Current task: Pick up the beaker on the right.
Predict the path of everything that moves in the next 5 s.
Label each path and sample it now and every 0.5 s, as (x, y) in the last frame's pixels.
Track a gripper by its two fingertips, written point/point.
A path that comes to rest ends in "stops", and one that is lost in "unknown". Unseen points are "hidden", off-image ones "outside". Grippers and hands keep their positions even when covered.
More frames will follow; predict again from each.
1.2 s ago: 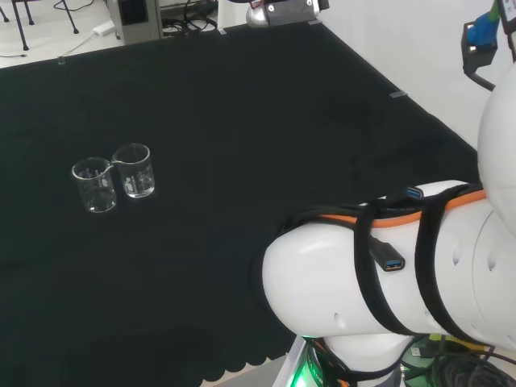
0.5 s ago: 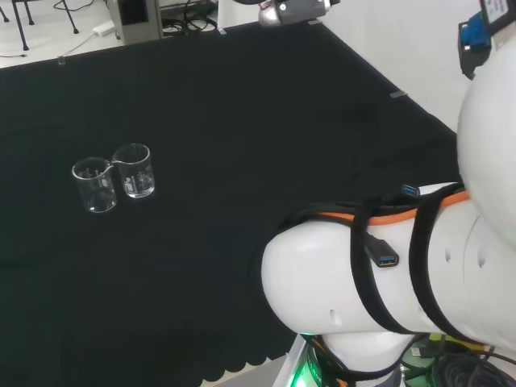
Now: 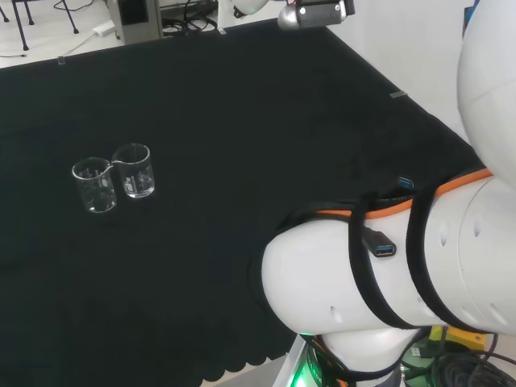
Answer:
robot gripper: outside (204, 33)/(214, 2) (187, 67)/(193, 16) (172, 97)/(175, 49) (165, 123)/(165, 76) (160, 138)/(158, 93) (156, 145)/(152, 104) (152, 153)/(147, 114) (149, 158)/(142, 119) (146, 163)/(138, 124) (143, 168)/(133, 129)

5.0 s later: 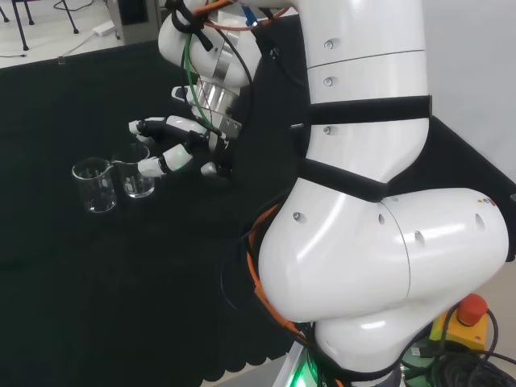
clear glass beaker: (135, 170) (135, 170) (135, 170) (135, 170) (135, 170) (135, 170) (135, 170) (139, 170) (133, 163) (136, 150) (140, 141)
robot gripper: (143, 168)/(133, 129) (139, 172)/(130, 134) (135, 176)/(127, 139) (132, 178)/(125, 142) (130, 177)/(124, 142) (128, 175)/(124, 141) (128, 176)/(125, 146) (132, 172)/(134, 149) (123, 166)/(129, 142) (124, 154)/(132, 127) (127, 147)/(135, 118)

